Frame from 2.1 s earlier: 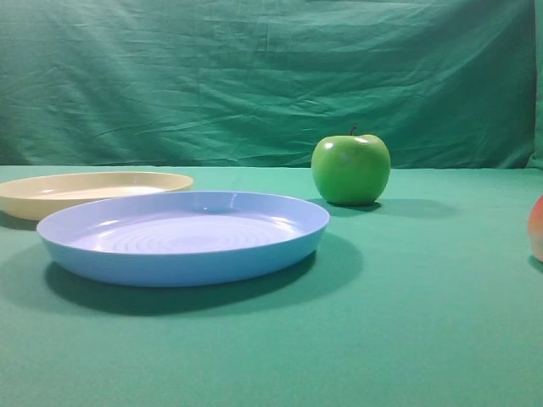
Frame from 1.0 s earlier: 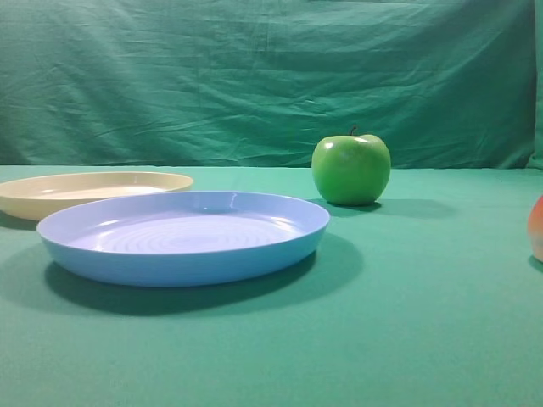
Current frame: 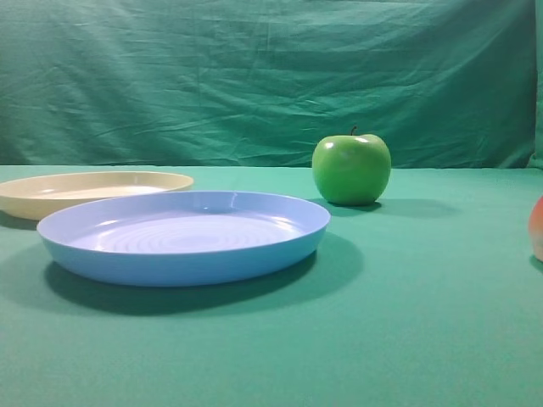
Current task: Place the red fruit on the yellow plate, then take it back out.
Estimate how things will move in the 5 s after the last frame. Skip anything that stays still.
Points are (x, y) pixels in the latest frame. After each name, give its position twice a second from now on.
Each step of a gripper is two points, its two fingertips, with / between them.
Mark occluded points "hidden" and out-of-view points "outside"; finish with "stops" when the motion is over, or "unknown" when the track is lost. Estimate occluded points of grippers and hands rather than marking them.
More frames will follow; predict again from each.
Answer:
red fruit: (541, 227) (541, 227) (541, 227) (541, 227) (541, 227) (541, 227) hidden (500, 109) (309, 94) (141, 110) (118, 165)
black robot gripper: outside outside outside outside outside (526, 239)/(541, 220) (515, 232)/(538, 212) (470, 140)/(516, 125) (280, 107)/(326, 93) (117, 117)/(161, 103) (95, 169)/(141, 154)

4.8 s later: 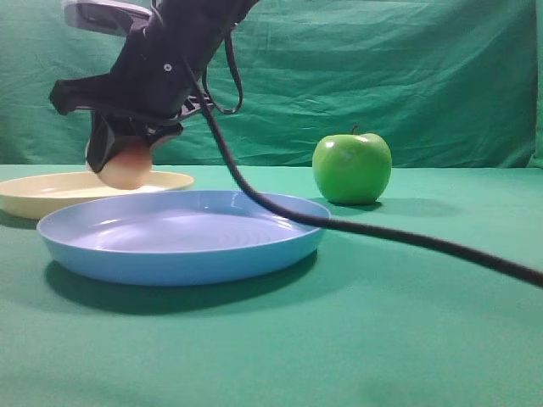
red fruit: (120, 163) (117, 167) (114, 172) stops

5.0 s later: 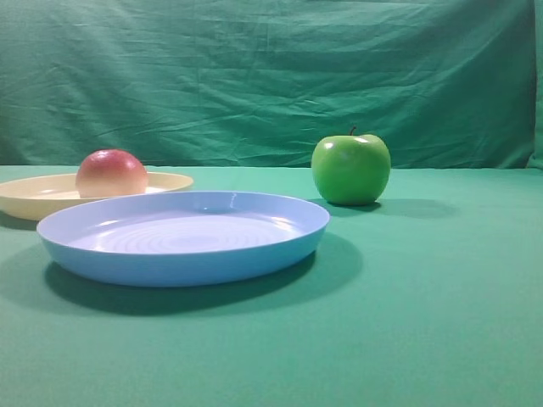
red fruit: (112, 176) (112, 176) (112, 176) (112, 176) (112, 176) (112, 176) (112, 176) (112, 176) (112, 176) (112, 175) (121, 160)
black robot gripper: outside outside outside outside outside outside (231, 23)/(244, 26) (114, 106)/(153, 110) (69, 141)/(159, 145) (70, 194)/(150, 188) (97, 178)/(152, 163)

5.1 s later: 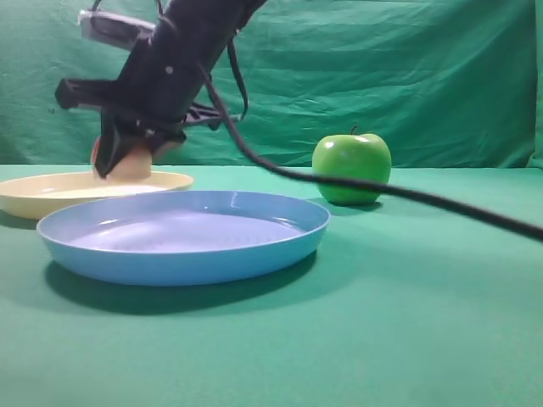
red fruit: (122, 158) (168, 6) hidden hidden (534, 110) (526, 185) (536, 218) stops
black robot gripper: (102, 176)/(153, 159) outside outside outside (526, 132)/(541, 121) (500, 211)/(541, 199) (475, 167)/(541, 157) outside outside outside outside

